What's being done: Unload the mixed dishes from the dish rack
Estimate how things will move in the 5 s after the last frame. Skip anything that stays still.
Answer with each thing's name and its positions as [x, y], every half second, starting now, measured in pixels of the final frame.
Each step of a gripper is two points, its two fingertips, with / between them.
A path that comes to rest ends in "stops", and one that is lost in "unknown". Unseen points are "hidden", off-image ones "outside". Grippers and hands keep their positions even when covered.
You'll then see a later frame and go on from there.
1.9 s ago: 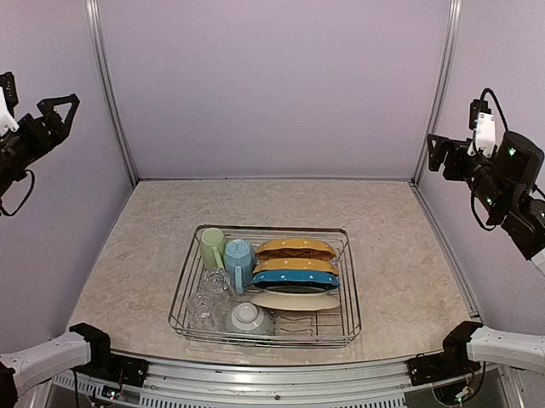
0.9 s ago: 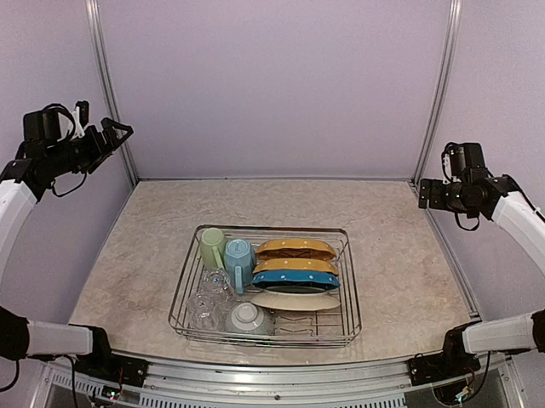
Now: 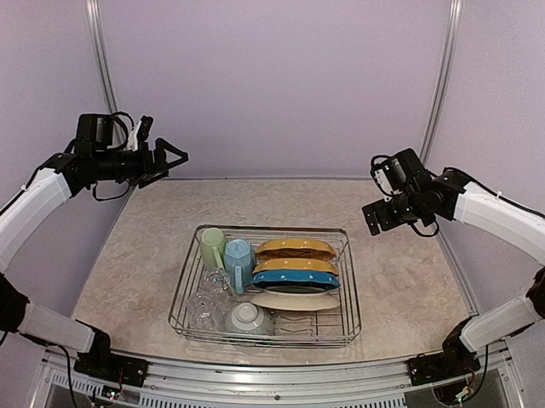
yellow polka-dot plate: [295, 253] [295, 253] [295, 253] [295, 253] [295, 249] [295, 251] [296, 252] [301, 240] [313, 203] [320, 175] [285, 168]
robot's left gripper: [168, 171]/[187, 158] [175, 179]/[194, 166] [176, 180]/[195, 167] [178, 180]/[197, 167] [178, 180]/[198, 167] [177, 180]/[197, 167] [177, 181]/[197, 168] [177, 185]/[198, 172] [177, 185]/[199, 172] [187, 181]/[203, 164] [209, 193]/[215, 169]
robot's right gripper: [367, 220]/[400, 207] [339, 222]/[362, 195] [310, 249]/[318, 220] [307, 254]/[312, 234] [305, 246]/[307, 235] [302, 249]/[303, 239] [303, 245]/[304, 237] [308, 241]/[309, 232] [324, 209]/[327, 200] [342, 172]/[349, 171] [303, 173]/[307, 176]

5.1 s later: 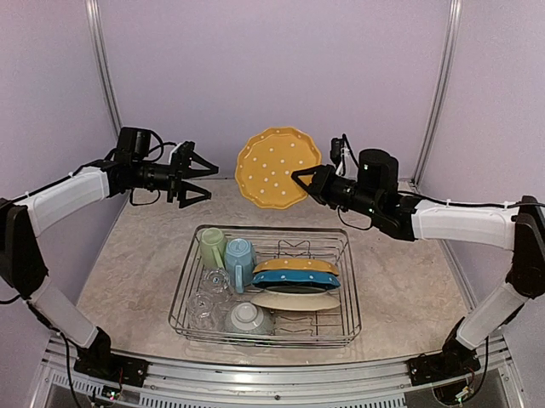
yellow polka-dot plate: [278, 167] [255, 177] [241, 178] [232, 178] [199, 184] [181, 196] [185, 208] [185, 213] stops
robot's left gripper: [211, 195]/[217, 171] [218, 195]/[222, 181] [219, 190]/[221, 187] [213, 194]/[215, 189] [173, 192]/[175, 187] [167, 208]/[168, 202] [170, 222]/[171, 217] [166, 223]/[171, 212] [158, 229]/[168, 211] [147, 202]/[160, 180] [168, 183]/[186, 164]
robot's right gripper: [294, 174]/[297, 178] [269, 186]/[271, 190] [259, 185]/[261, 189] [258, 176]/[267, 191] [270, 174]/[285, 191] [283, 171]/[305, 184] [284, 175]/[307, 187] [286, 178]/[310, 188] [286, 186]/[316, 189] [296, 213]/[325, 198] [318, 248]/[331, 216]

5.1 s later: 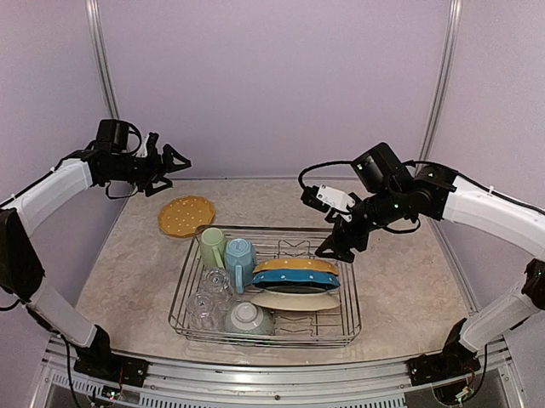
yellow polka-dot plate: [295, 272] [295, 269] [295, 265] [295, 265] [296, 264] [296, 262] [298, 241] [310, 205] [299, 184] [264, 180] [251, 178]
robot's left gripper: [171, 183]/[189, 164] [176, 182]/[194, 164] [176, 182]/[194, 164] [176, 182]/[194, 164] [176, 182]/[194, 164] [177, 183]/[194, 165] [178, 183]/[195, 165] [184, 182]/[198, 163] [217, 189]/[222, 169] [229, 198]/[232, 182] [231, 193]/[232, 189]
robot's right gripper: [318, 254]/[327, 221] [310, 270]/[315, 238] [311, 262]/[318, 231] [303, 260]/[308, 238] [296, 260]/[297, 251] [297, 259]/[298, 250] [300, 232]/[302, 223] [326, 193]/[332, 189] [315, 173]/[319, 175] [283, 176]/[286, 179] [272, 175]/[274, 179]

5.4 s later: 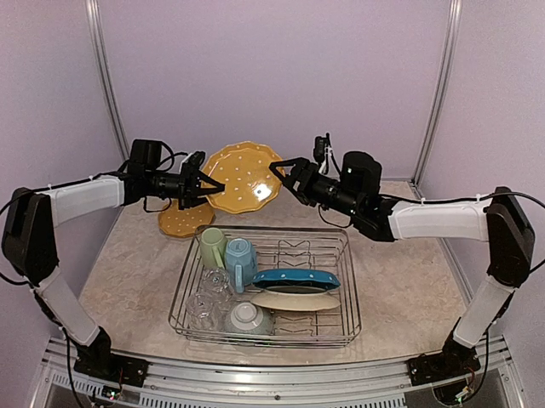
yellow polka-dot plate: [242, 177] [187, 187] [178, 204] [180, 207] [181, 209] [183, 211] stops
robot's left gripper: [222, 193]/[222, 188] [171, 198]/[172, 193] [165, 215]/[167, 209] [167, 219]/[170, 214] [165, 217]/[174, 200] [162, 224]/[175, 205] [156, 224]/[172, 203] [147, 209]/[164, 188] [145, 190]/[164, 169] [147, 182]/[168, 163] [163, 176]/[183, 160]
robot's right gripper: [271, 166]/[281, 178] [295, 167]/[316, 179] [315, 182]/[350, 187] [323, 189]/[358, 191] [315, 198]/[350, 193] [310, 201]/[345, 193] [299, 206]/[331, 190] [276, 274]/[291, 238] [285, 285]/[295, 252] [287, 286]/[292, 264] [289, 278]/[290, 268]

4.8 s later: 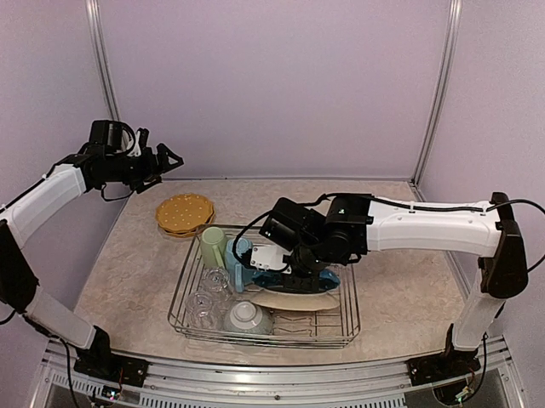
blue polka-dot plate: [296, 279] [296, 278] [300, 272] [298, 236] [323, 206] [322, 192] [287, 189] [271, 187] [264, 189] [239, 182] [196, 181]
robot's left gripper: [161, 178]/[181, 162] [163, 176]/[184, 161] [163, 176]/[184, 160] [164, 176]/[185, 160] [179, 175]/[194, 159] [220, 188]/[226, 169] [237, 206]/[241, 188] [242, 200]/[243, 192] [241, 202]/[243, 198] [221, 196]/[223, 192] [163, 189]/[165, 183]
robot's right gripper: [289, 279]/[290, 269] [289, 276]/[290, 267] [290, 267]/[291, 258] [296, 230]/[299, 221] [335, 187]/[342, 183] [340, 186]/[344, 187] [302, 186]/[304, 189] [288, 182]/[290, 185] [286, 183]/[288, 188] [288, 169]/[298, 184] [305, 168]/[321, 180]

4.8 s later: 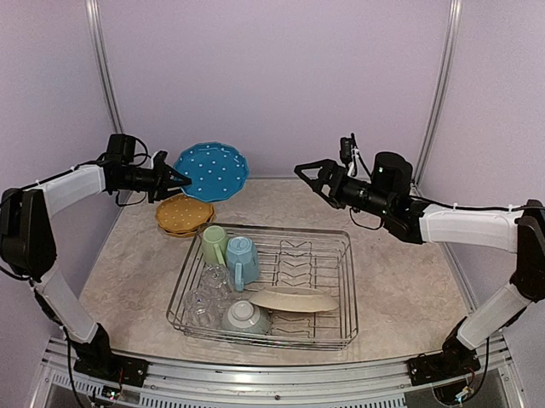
blue polka-dot plate: [210, 172] [177, 193] [178, 204] [179, 206] [181, 207] stops
robot's left gripper: [188, 187]/[190, 182] [156, 205]/[158, 200] [160, 215]/[162, 209] [162, 216]/[164, 211] [162, 215]/[166, 208] [158, 216]/[166, 204] [155, 214]/[165, 198] [152, 199]/[166, 178] stops
robot's right gripper: [297, 169]/[311, 183] [311, 172]/[332, 182] [323, 172]/[345, 181] [323, 178]/[347, 185] [322, 191]/[349, 195] [313, 202]/[344, 197] [292, 227]/[320, 206] [274, 290]/[288, 253] [276, 324]/[286, 281] [287, 318]/[294, 285] [292, 308]/[295, 291]

